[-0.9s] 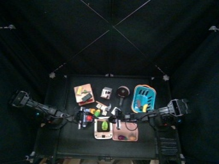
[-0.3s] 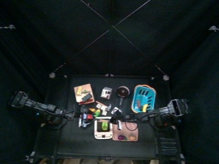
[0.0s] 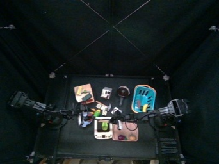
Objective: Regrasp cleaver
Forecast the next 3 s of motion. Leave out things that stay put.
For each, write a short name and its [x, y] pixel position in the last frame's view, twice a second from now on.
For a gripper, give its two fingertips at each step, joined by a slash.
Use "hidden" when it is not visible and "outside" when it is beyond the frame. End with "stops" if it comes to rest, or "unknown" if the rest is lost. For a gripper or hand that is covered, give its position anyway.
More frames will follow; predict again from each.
robot's left gripper: [94, 111]/[94, 119] [93, 114]/[91, 123] [94, 114]/[91, 122] [94, 114]/[92, 122] [95, 114]/[93, 121] [95, 116]/[94, 120] [96, 116]/[95, 121]

